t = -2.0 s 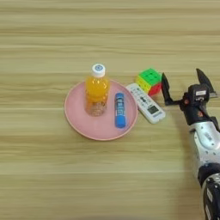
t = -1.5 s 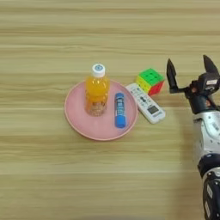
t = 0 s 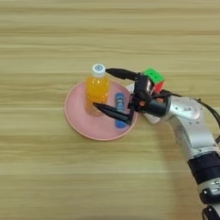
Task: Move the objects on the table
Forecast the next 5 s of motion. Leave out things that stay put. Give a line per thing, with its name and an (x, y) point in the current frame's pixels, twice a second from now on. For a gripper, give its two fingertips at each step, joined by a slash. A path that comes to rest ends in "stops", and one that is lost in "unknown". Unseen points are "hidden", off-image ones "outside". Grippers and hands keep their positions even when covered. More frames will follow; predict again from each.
orange juice bottle: (98, 91) (97, 90) (96, 89) (103, 82) (122, 65) (141, 47) (172, 48) (188, 56) (187, 61) (187, 61) (189, 63)
robot gripper: (93, 103)/(106, 70) (89, 102)/(102, 72) (85, 100)/(98, 73) (90, 91)/(103, 69) (108, 73)/(122, 56) (126, 54)/(141, 43) (157, 51)/(174, 44) (173, 59)/(191, 53) (173, 63)/(191, 56) (173, 61)/(192, 55) (175, 52)/(201, 44)

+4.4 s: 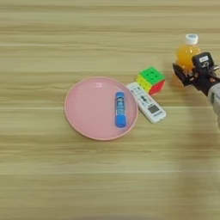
orange juice bottle: (186, 61) (188, 62) (190, 64) stops
blue glue stick: (120, 110) (120, 110) (120, 110) (120, 110) (120, 110) (120, 110) (120, 110) (120, 110) (123, 109) stops
pink plate: (101, 109) (101, 109) (101, 109) (101, 109) (101, 109) (101, 109) (101, 109) (102, 109) (105, 106) stops
robot gripper: (173, 63)/(191, 57) (174, 54)/(199, 46) (176, 45)/(207, 35) (183, 23)/(218, 13) (154, 30)/(185, 6) (128, 74)/(145, 43) (120, 111)/(126, 77) (123, 125)/(125, 91) (119, 126)/(123, 92) (117, 123)/(121, 91) (116, 122)/(120, 90)

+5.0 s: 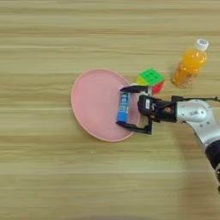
blue glue stick: (124, 107) (124, 107) (122, 108) (119, 108) (122, 109) (124, 110) (120, 112) (117, 113) (116, 108) (128, 84) (166, 74)
pink plate: (106, 105) (106, 105) (104, 107) (103, 110) (103, 111) (107, 113) (107, 114) (106, 115) stops
robot gripper: (116, 122)/(120, 90) (116, 122)/(120, 89) (115, 122)/(121, 91) (114, 121)/(122, 92) (117, 124)/(124, 96) (116, 128)/(123, 99) (115, 129)/(121, 106) (115, 126)/(119, 109) (114, 115)/(118, 104) (126, 90)/(130, 80) (163, 81)/(168, 72)

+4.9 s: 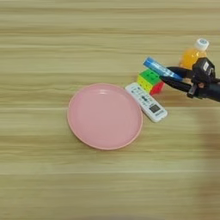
blue glue stick: (163, 70) (178, 89) (183, 100) (182, 105) stops
pink plate: (105, 116) (105, 116) (105, 116) (105, 116) (105, 116) (105, 116) (105, 116) (104, 119) (107, 125) (112, 132) (120, 139)
robot gripper: (159, 77)/(165, 68) (175, 95)/(180, 86) (180, 106)/(185, 96) (178, 106)/(184, 95) (165, 89)/(170, 69) (138, 124)/(139, 91) (119, 125)/(121, 92) (113, 133)/(115, 100) (114, 140)/(113, 107) (122, 149)/(117, 114) (131, 164)/(121, 127)

